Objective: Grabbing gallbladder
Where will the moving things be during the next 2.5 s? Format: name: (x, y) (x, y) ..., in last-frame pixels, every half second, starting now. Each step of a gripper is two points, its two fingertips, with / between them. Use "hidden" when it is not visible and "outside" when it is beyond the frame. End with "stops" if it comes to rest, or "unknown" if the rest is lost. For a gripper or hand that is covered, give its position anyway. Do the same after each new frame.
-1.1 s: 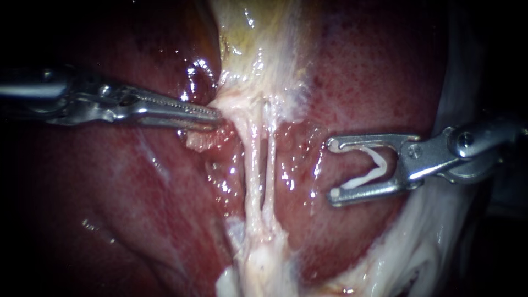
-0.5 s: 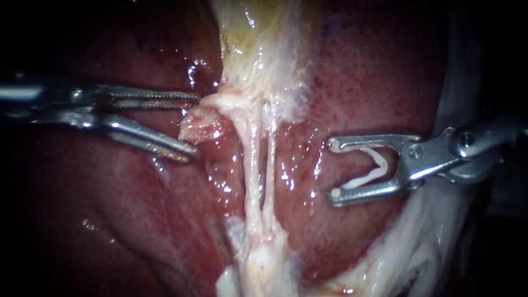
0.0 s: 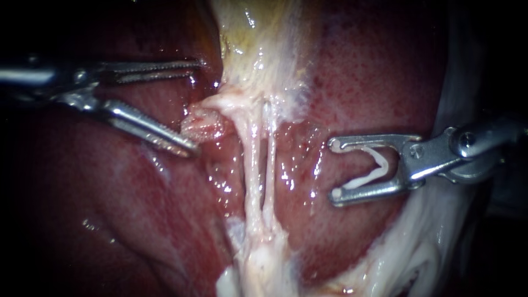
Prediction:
yellowish gallbladder: (259, 53) (261, 53) (261, 53) (259, 53) (251, 49) (241, 45)
left gripper: (205, 64)/(198, 152) (224, 94)/(224, 138) (224, 115)/(224, 127) (219, 113)/(217, 121) (197, 89)/(195, 97) (171, 61)/(169, 69)

